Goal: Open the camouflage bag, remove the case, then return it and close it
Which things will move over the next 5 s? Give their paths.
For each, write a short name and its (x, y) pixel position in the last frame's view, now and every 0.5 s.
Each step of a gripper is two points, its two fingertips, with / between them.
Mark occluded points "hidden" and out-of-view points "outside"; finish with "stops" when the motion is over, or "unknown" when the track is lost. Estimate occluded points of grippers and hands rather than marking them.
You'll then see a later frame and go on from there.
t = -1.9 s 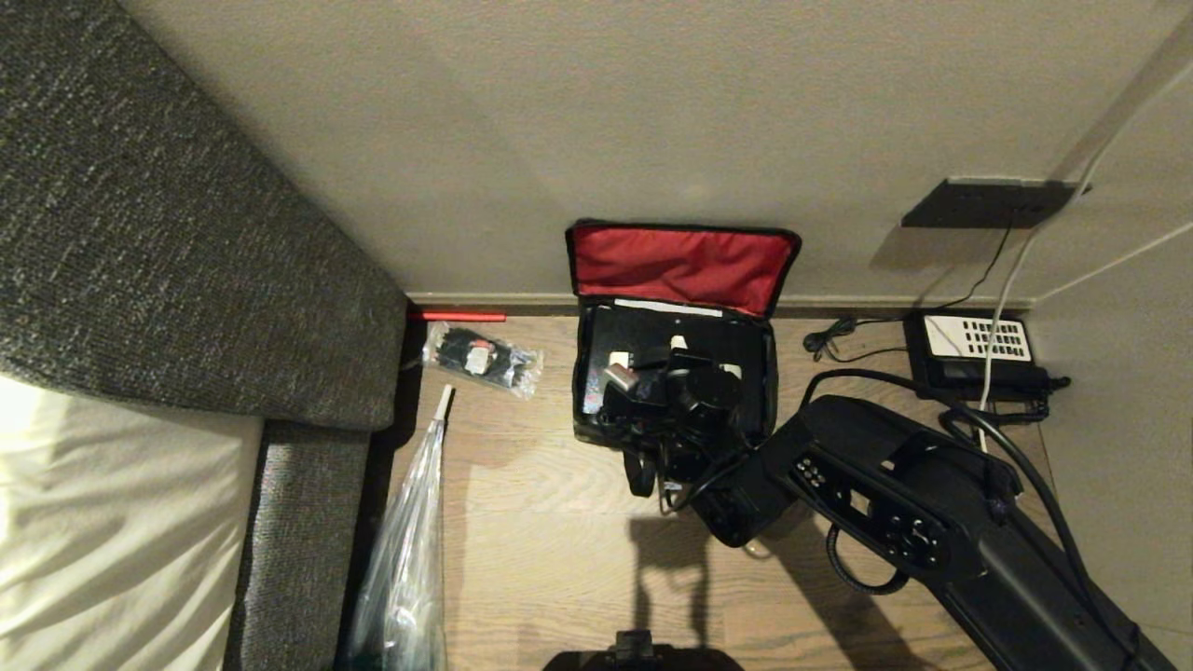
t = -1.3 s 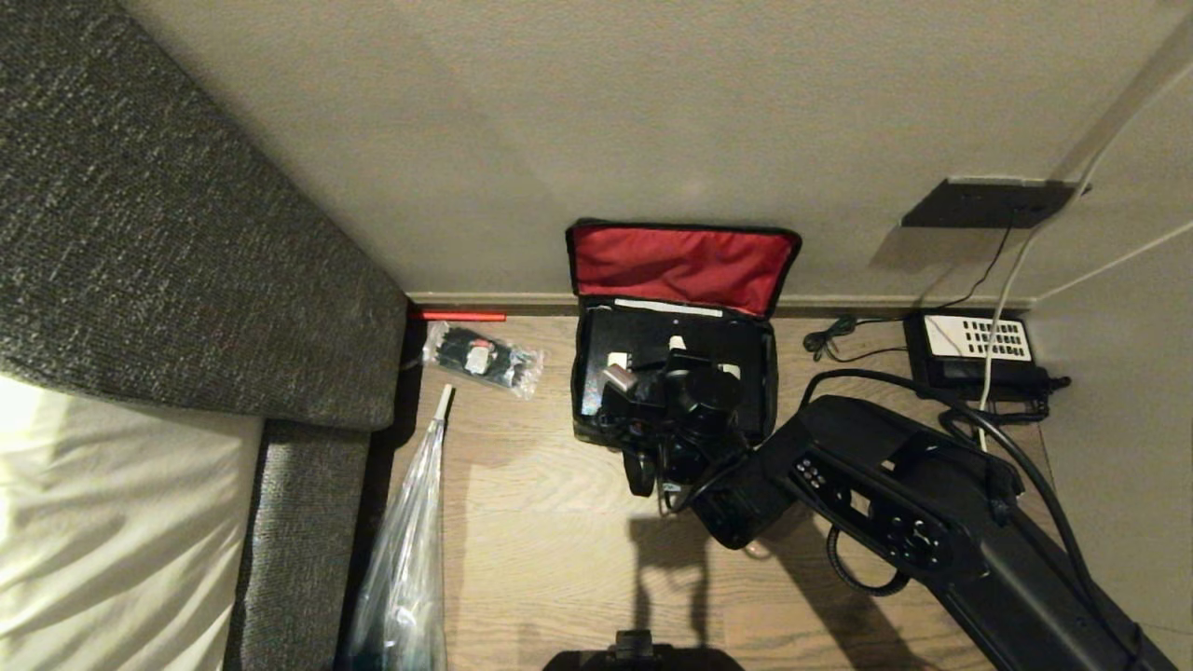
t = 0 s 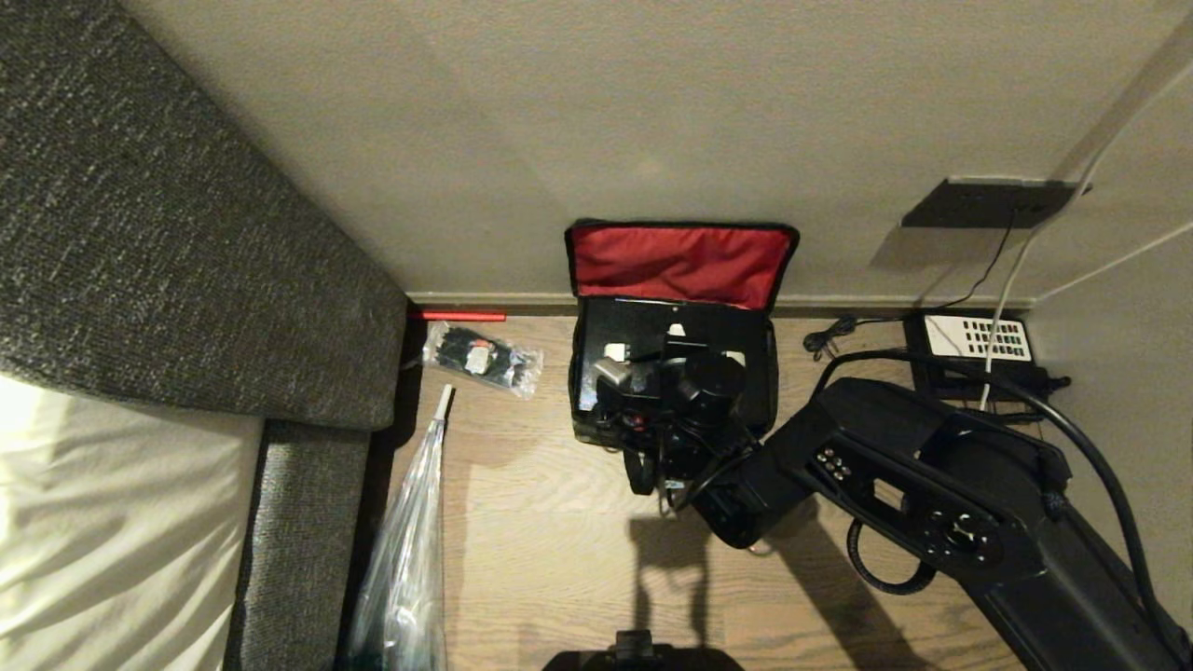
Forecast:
black metal case with handle: (673, 362) (681, 353) (690, 341) (706, 331) (731, 320) (773, 316) (816, 313) (866, 311) (907, 313) (928, 316) (936, 323)
robot's right gripper: (673, 313)/(675, 307) (683, 294)/(685, 288) (693, 277)/(695, 271) (708, 259)/(710, 252) (733, 239)/(735, 232) (796, 229)/(799, 221) (858, 225)/(862, 217) (921, 226)/(926, 217) (968, 229)/(973, 221) (1002, 238)/(1007, 230) (1015, 252)/(1020, 244)

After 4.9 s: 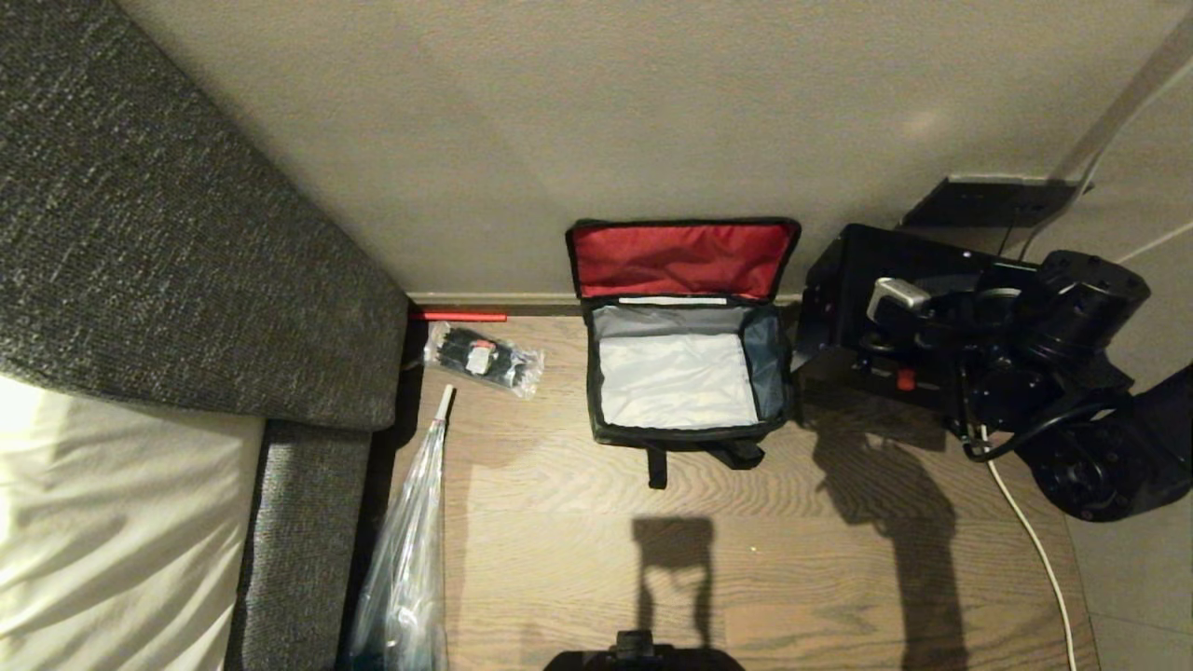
black metal case with handle: (936, 321) (937, 331) (927, 342) (916, 353) (903, 366) (898, 370) (894, 380) (891, 390) (885, 398) (880, 406) (878, 412)
robot's right gripper: (1014, 248)/(1019, 240) (1015, 263)/(1020, 256) (1013, 279)/(1017, 272) (988, 296)/(992, 289) (968, 311)/(972, 304) (962, 319)/(966, 313) (953, 328)/(956, 322) (946, 342)/(949, 336) (934, 357)/(937, 351) (930, 361)/(933, 355) (927, 367)/(930, 361)

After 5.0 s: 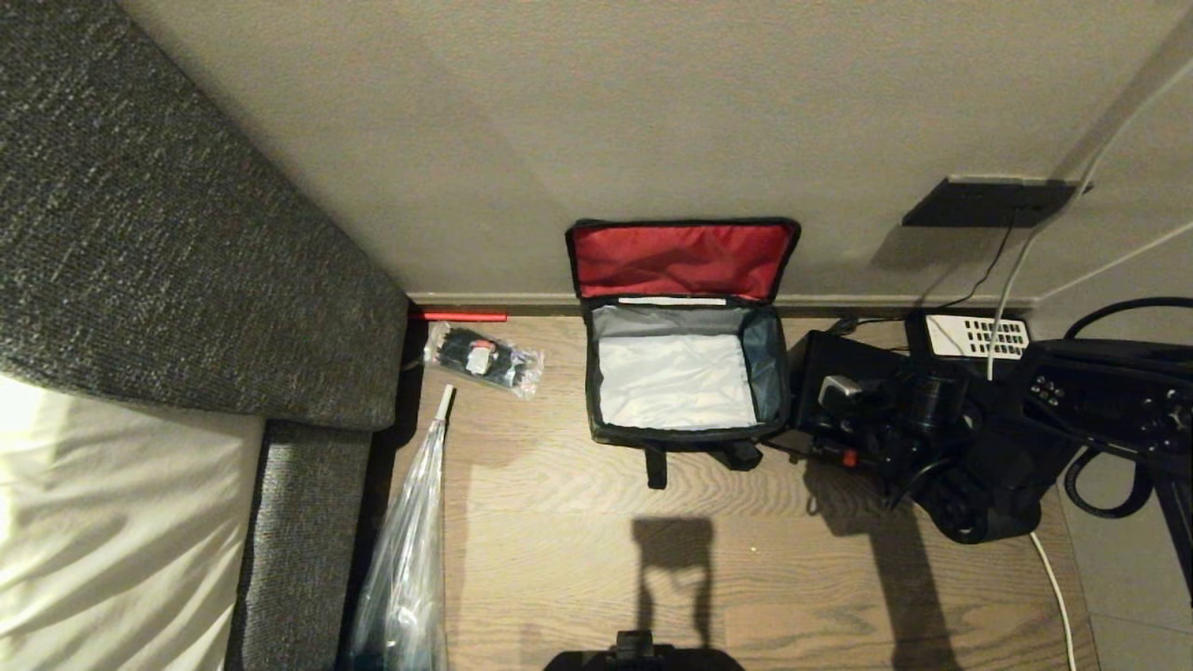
black metal case with handle: (878, 412) (880, 413) (882, 415) (881, 427) stops
robot's right gripper: (927, 367)/(930, 361) (929, 370)/(932, 365) (932, 374)/(935, 368) (928, 399)/(934, 385) (922, 433)/(938, 388) (905, 450)/(932, 391) (981, 412)/(987, 401) (1110, 425)/(1113, 424) outside outside outside

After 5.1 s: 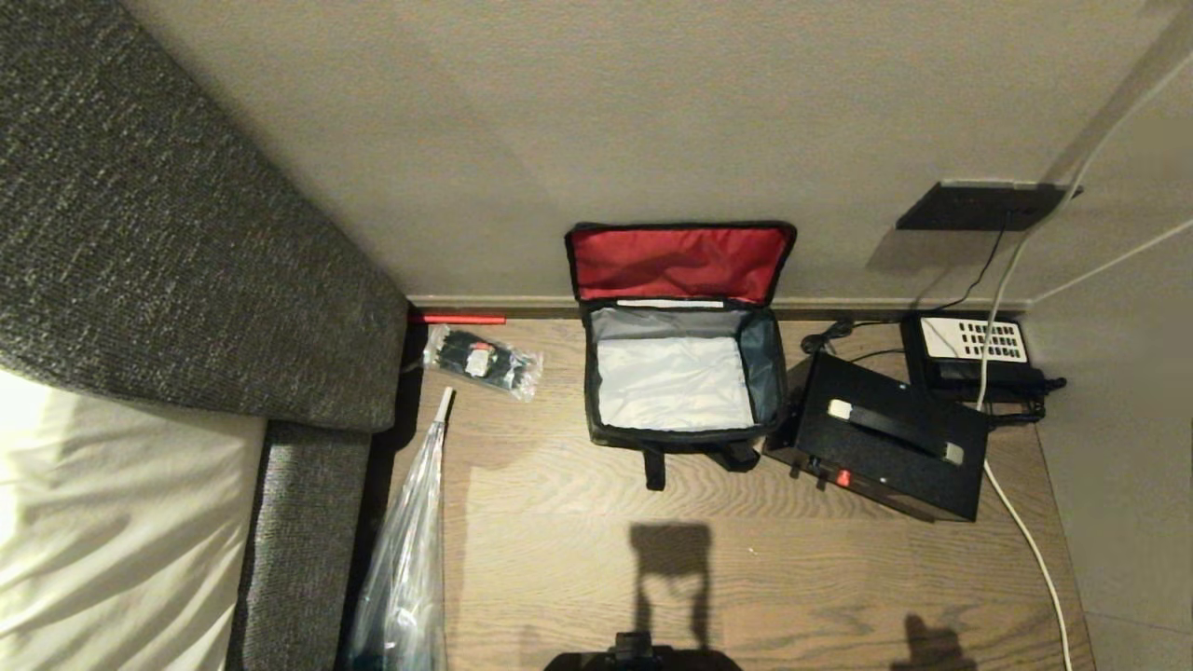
robot's right gripper: outside outside outside outside outside outside outside outside outside (936, 378)/(938, 378) (886, 392)/(915, 371)

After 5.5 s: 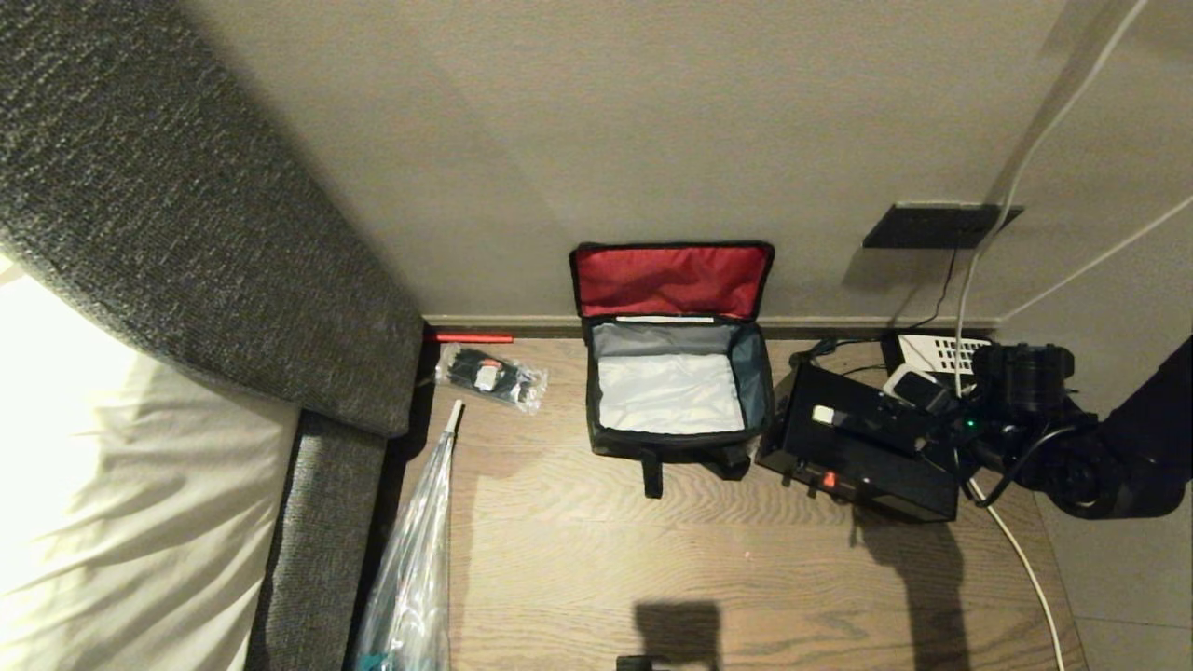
black metal case with handle: (865, 445) (865, 445) (865, 445) (865, 445) (865, 445) (865, 445) (865, 445) (865, 444) (866, 439) (870, 425) (875, 407)
robot's right gripper: (922, 421)/(965, 374) (949, 428)/(982, 367) (908, 410)/(944, 353) (887, 433)/(925, 380) (872, 432)/(911, 381) (869, 423)/(908, 374) (874, 412)/(916, 365) (875, 407)/(917, 361) (885, 398)/(904, 377) (894, 387)/(898, 383) (911, 363)/(915, 359)

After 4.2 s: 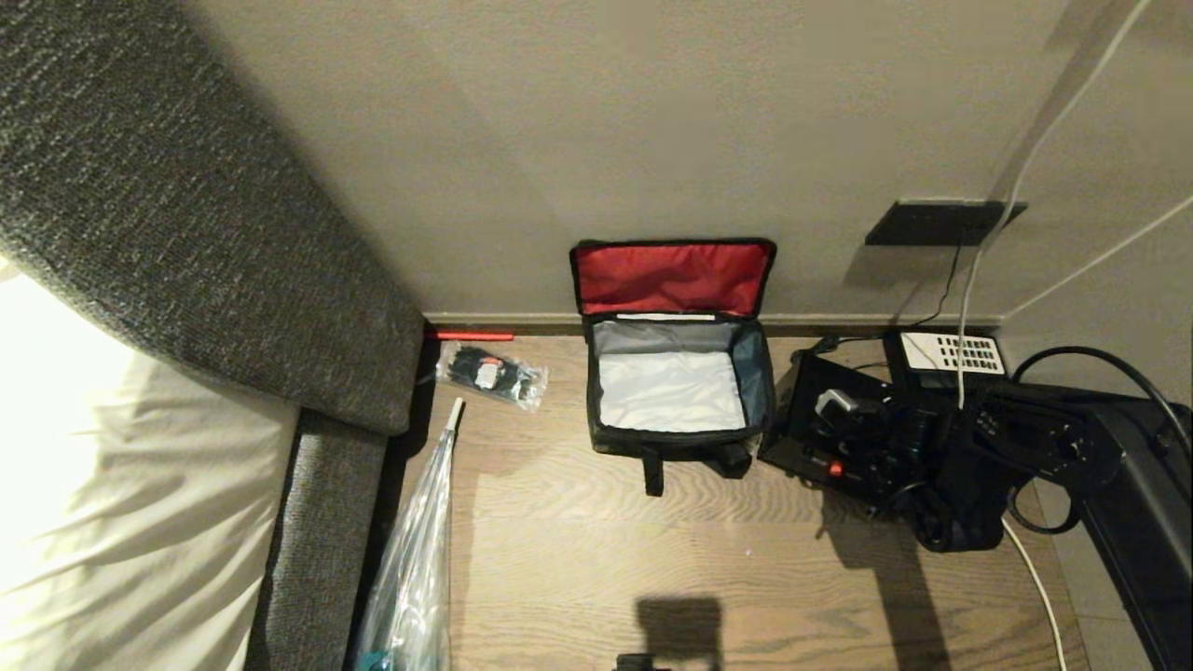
black metal case with handle: (867, 436) (872, 418) (880, 402) (892, 387) (896, 363) (885, 341) (869, 324) (826, 332) (783, 337) (744, 336) (721, 340)
robot's right gripper: (893, 390)/(897, 385) (897, 380)/(901, 375) (921, 357)/(926, 352) (947, 331)/(951, 326) (954, 296)/(959, 290) (936, 271)/(941, 264) (902, 255)/(907, 248) (854, 264)/(859, 257) (812, 264)/(816, 257) (767, 264)/(771, 257) (737, 273)/(740, 266)

